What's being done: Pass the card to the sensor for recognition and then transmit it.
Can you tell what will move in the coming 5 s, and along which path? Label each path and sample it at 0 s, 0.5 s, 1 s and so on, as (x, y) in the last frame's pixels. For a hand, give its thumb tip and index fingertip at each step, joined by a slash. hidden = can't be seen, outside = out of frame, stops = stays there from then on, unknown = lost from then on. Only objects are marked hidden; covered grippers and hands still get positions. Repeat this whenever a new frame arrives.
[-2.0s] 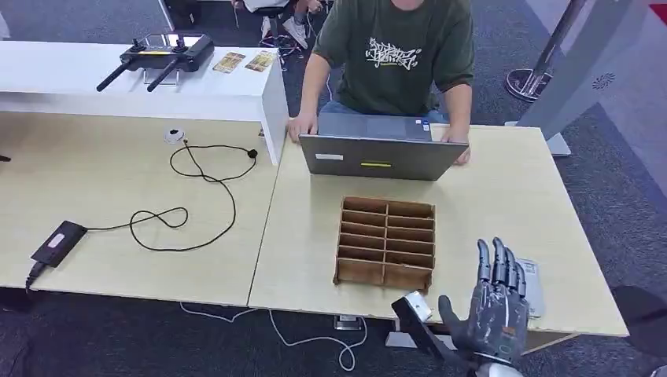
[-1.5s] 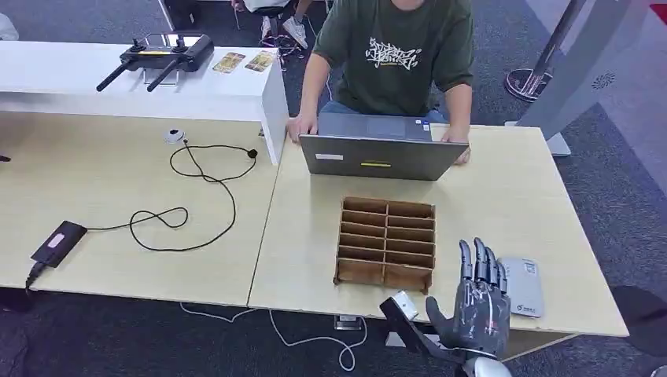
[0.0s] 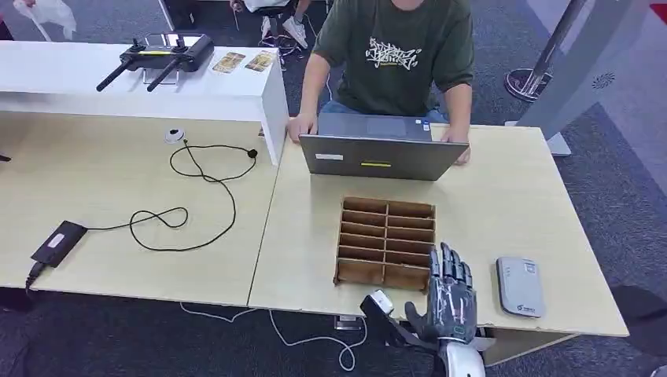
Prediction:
robot hand: (409, 304)/(434, 250) (403, 291)/(427, 234) (411, 291)/(434, 233) (419, 293)/(439, 233) (412, 292)/(429, 236) (405, 291)/(420, 236) (410, 289)/(426, 235) (416, 284)/(434, 226) (415, 285)/(433, 228) stops
passerby's left hand: (32, 1)/(29, 5) outside outside (129, 42)/(129, 49) (145, 31)/(143, 40) (187, 36)/(185, 45) (212, 37)/(211, 45) (230, 34)/(227, 43) outside outside outside

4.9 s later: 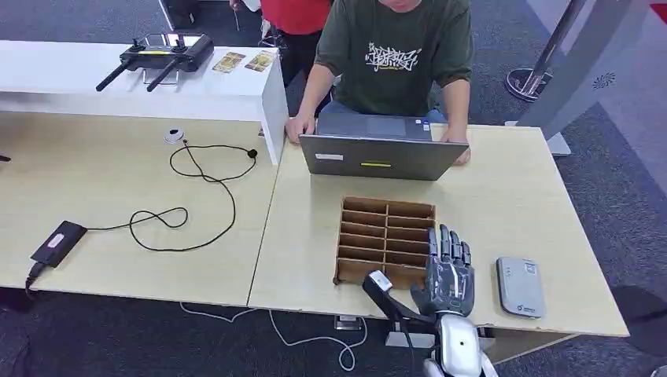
yellow printed card: hidden hidden hidden hidden hidden hidden hidden (416, 270) (428, 263) (443, 255) (464, 245)
robot hand: (415, 288)/(431, 230) (415, 292)/(432, 235) (414, 296)/(429, 241) (412, 298)/(427, 244) (411, 295)/(427, 240) (409, 292)/(424, 237) (409, 292)/(423, 237) (414, 277)/(421, 255) (427, 267)/(434, 253) (440, 259)/(449, 246) (458, 247)/(470, 237)

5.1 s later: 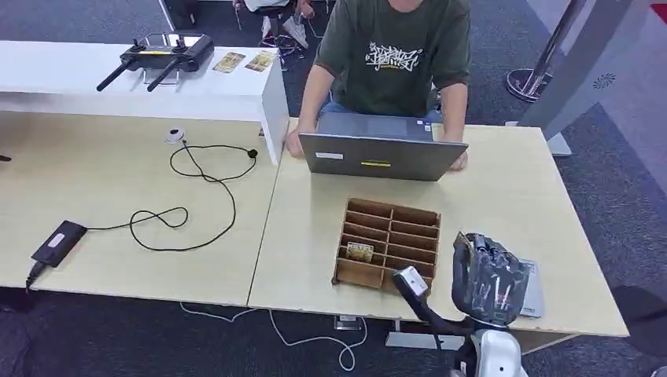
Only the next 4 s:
yellow printed card: (466, 244) (493, 255) (529, 272) (565, 284) (588, 270) (562, 205) (522, 140) (475, 103) (438, 89)
robot hand: (460, 246)/(471, 236) (495, 253)/(510, 245) (537, 272)/(554, 267) (575, 287)/(593, 283) (596, 270)/(612, 264) (567, 203)/(581, 195) (524, 139)/(537, 129) (471, 103)/(485, 92) (435, 94)/(447, 81)
seated person's right hand: (441, 150)/(450, 170) (448, 145)/(456, 164) (463, 116)/(465, 124) (481, 131)/(473, 139) (468, 132)/(461, 139) (489, 129)/(479, 139) (494, 121)/(497, 128) (465, 94)/(476, 94) (434, 81)/(444, 77)
passerby's left hand: outside (526, 65)/(522, 70) (544, 96)/(538, 100) (527, 77)/(520, 81) (524, 64)/(518, 67) (555, 75)/(547, 82) (594, 108)/(586, 118) (653, 202)/(645, 213) outside

